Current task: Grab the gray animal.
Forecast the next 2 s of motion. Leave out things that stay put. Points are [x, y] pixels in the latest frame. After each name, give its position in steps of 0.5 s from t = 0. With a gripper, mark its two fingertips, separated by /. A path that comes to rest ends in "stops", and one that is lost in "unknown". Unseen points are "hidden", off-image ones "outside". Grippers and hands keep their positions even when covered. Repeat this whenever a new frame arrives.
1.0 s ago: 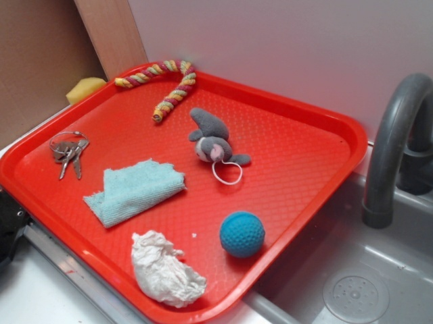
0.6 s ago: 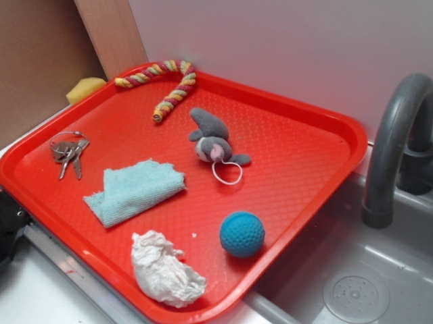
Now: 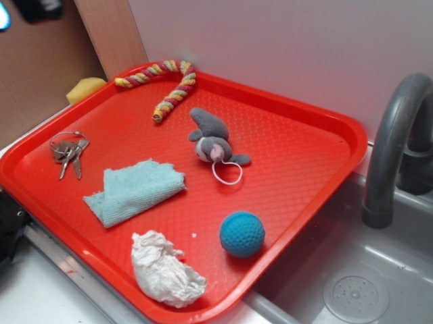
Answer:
gray plush animal: [214, 140] [214, 140] [214, 140] [203, 138] [128, 105]
robot's right gripper: [9, 34]/[53, 25] [133, 79]/[179, 66] [184, 140]/[225, 133] [207, 159]/[240, 157] [137, 103]/[160, 104]

